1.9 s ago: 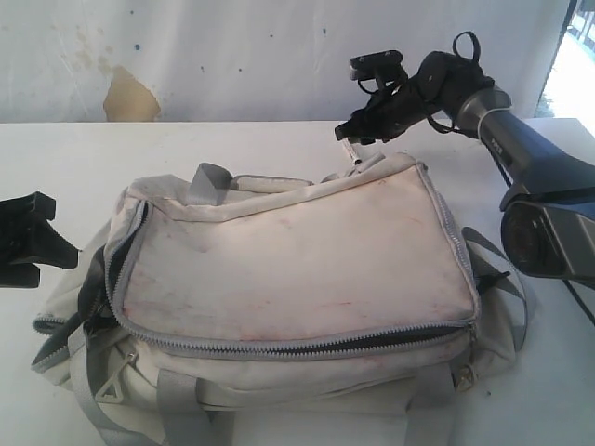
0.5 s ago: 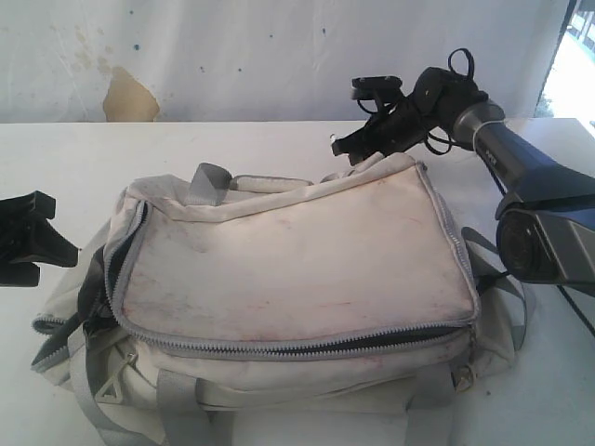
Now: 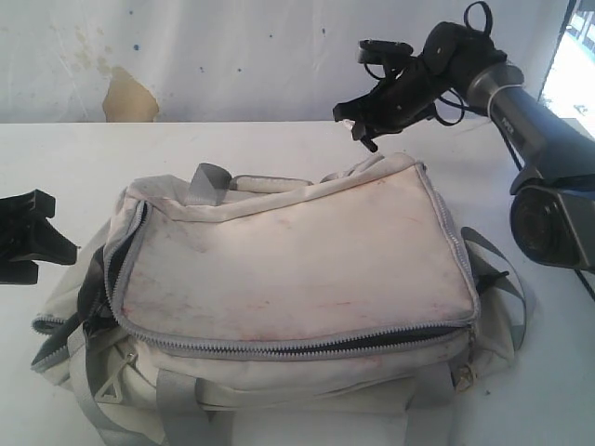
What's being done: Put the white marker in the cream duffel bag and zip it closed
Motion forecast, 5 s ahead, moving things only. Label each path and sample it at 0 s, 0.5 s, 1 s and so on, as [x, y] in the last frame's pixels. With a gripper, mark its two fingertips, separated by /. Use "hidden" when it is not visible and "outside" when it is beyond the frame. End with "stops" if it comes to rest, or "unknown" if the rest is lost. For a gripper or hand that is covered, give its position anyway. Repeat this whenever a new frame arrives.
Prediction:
white marker: [360, 134] [371, 104] [384, 74] [383, 77] [410, 97] [454, 92] [511, 112] [533, 148] [546, 186] [559, 223] [559, 223]
robot's left gripper: [40, 277]/[82, 258] [41, 275]/[81, 258] [55, 280]/[91, 267] [56, 279]/[91, 266] [60, 281]/[95, 267] [64, 275]/[98, 261] [66, 277]/[100, 264] [87, 284]/[117, 264] [131, 330]/[158, 300] [137, 301]/[160, 270] [132, 295]/[156, 266]
robot's right gripper: [354, 135]/[362, 135] [368, 112]/[377, 112] [384, 71]/[394, 71] [379, 78]/[388, 78] [406, 92]/[415, 91] [448, 89]/[460, 89] [506, 124]/[521, 123] [560, 188]/[577, 186] [559, 236]/[576, 234] stops

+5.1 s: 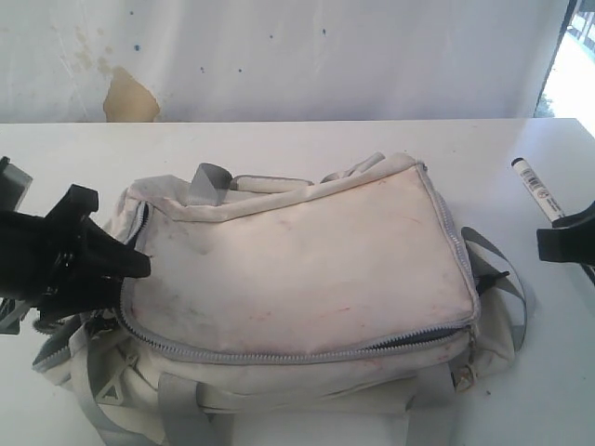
white marker: [559, 223] [558, 222] [520, 223] [425, 227] [354, 256] [311, 294] [304, 311] [297, 327] hidden hidden hidden
cream duffel bag: [282, 293] [282, 293] [278, 288] [268, 276] [268, 276] [268, 276] [269, 282] [271, 288] stops
robot's left gripper: [134, 299]/[158, 269] [171, 276]/[173, 273] [188, 160]/[188, 159] [183, 90]/[183, 89] [190, 92]/[190, 91] [191, 92]/[192, 91] [194, 101]/[195, 100] [189, 179]/[190, 178] [159, 260]/[160, 260] [136, 279]/[156, 275] [101, 234]/[130, 237]
robot's right gripper: [557, 235]/[574, 234] [555, 235]/[572, 234] [535, 231]/[551, 228] [439, 247]/[449, 237] [362, 274]/[370, 264] [307, 309]/[318, 296] [283, 308]/[321, 275] [282, 302]/[326, 292] [308, 290]/[339, 284] [369, 267]/[389, 262] [426, 251]/[446, 250]

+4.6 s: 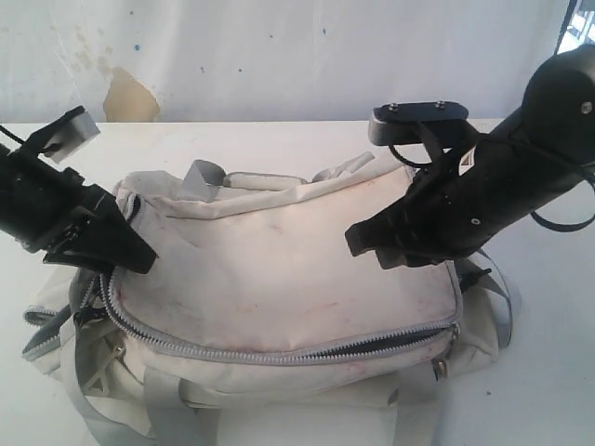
cream duffel bag: [271, 289] [271, 289] [271, 289] [271, 289] [271, 289] [281, 249] [283, 245] stops
robot's left gripper: [135, 275]/[158, 271] [86, 232]/[117, 236] [27, 233]/[63, 237] [49, 257]/[98, 255] [101, 265]/[156, 250] [146, 193]/[150, 192] [130, 177]/[174, 172] [125, 154]/[166, 143] [223, 194]/[257, 184] [316, 202]/[352, 187] [380, 285]/[422, 278]
robot's right gripper: [378, 263]/[398, 259] [437, 249]/[457, 248] [486, 235]/[507, 236] [437, 269]/[472, 271] [409, 267]/[442, 272] [426, 213]/[429, 214] [422, 215]/[426, 217] [420, 218]/[424, 220] [404, 205]/[407, 207] [406, 205]/[410, 207] [412, 209]/[415, 211]

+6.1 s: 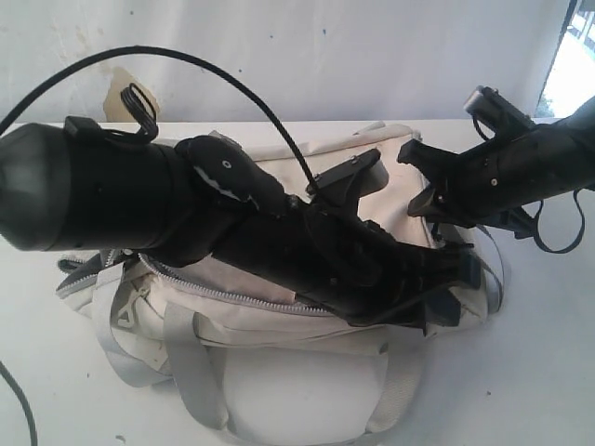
cream duffel bag: [283, 244] [283, 245] [283, 245] [279, 247] [275, 249] [274, 250] stops
robot's left gripper: [438, 317]/[472, 315] [454, 332]/[490, 337] [437, 328]/[470, 327] [418, 330]/[450, 330] [435, 314]/[467, 315] [424, 316]/[455, 316] [405, 315]/[435, 314] [400, 311]/[428, 307] [424, 315]/[436, 313] [420, 312]/[441, 309] [442, 350]/[443, 350]
robot's right gripper: [411, 210]/[414, 213] [410, 212]/[413, 214] [407, 217]/[410, 219] [392, 214]/[395, 216] [381, 212]/[384, 214] [384, 220]/[387, 222] [393, 227]/[396, 229] [391, 229]/[394, 230] [391, 229]/[394, 230] [390, 228]/[394, 229] [398, 237]/[401, 238]

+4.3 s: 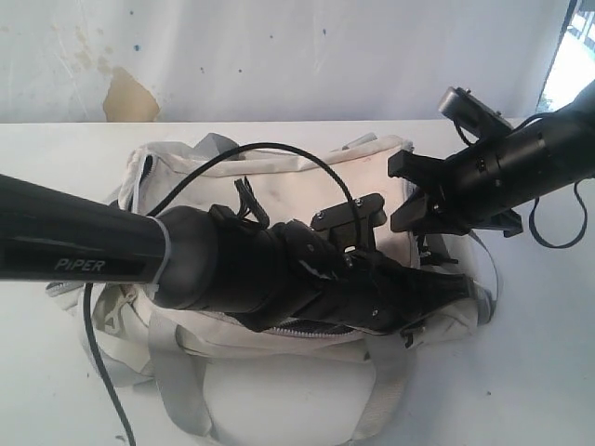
cream duffel bag: [273, 251] [273, 252] [272, 257] [276, 255] [280, 253] [284, 249] [288, 245] [292, 241] [299, 239] [305, 237] [307, 238]
robot's left gripper: [421, 315]/[445, 311] [436, 320]/[437, 320] [416, 358]/[417, 358] [389, 361]/[390, 361] [318, 352]/[319, 352] [200, 312]/[201, 313] [129, 275]/[130, 275] [83, 253]/[83, 253] [97, 265]/[99, 266] [121, 276]/[143, 296] [132, 278]/[155, 296]
robot's right gripper: [391, 228]/[394, 229] [392, 230]/[395, 232] [400, 238]/[403, 239] [404, 240]/[407, 241] [424, 229]/[427, 230] [442, 205]/[446, 206] [446, 210]/[449, 211] [447, 215]/[451, 215] [453, 212]/[458, 212] [443, 208]/[471, 210] [441, 190]/[469, 192]

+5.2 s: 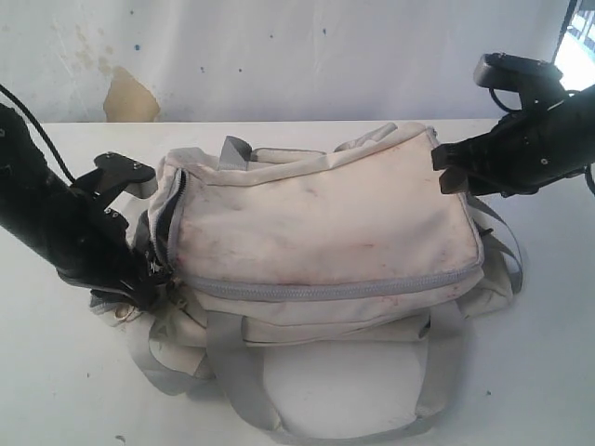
robot's left gripper: [138, 291]/[157, 305] [160, 289]/[161, 290] [170, 242]/[171, 243] [184, 207]/[186, 206] [192, 194]/[194, 193] [190, 201]/[192, 201] [196, 186]/[198, 185] [163, 168]/[165, 166] [160, 151]/[161, 150] [152, 129]/[153, 128] [132, 118]/[133, 118]
robot's right gripper: [441, 186]/[469, 188] [398, 223]/[422, 214] [304, 255]/[334, 225] [269, 263]/[300, 223] [239, 244]/[274, 201] [233, 271]/[267, 229] [235, 276]/[263, 239] [248, 263]/[251, 260] [255, 260]/[257, 257] [264, 252]/[266, 249] [272, 267]/[274, 264]

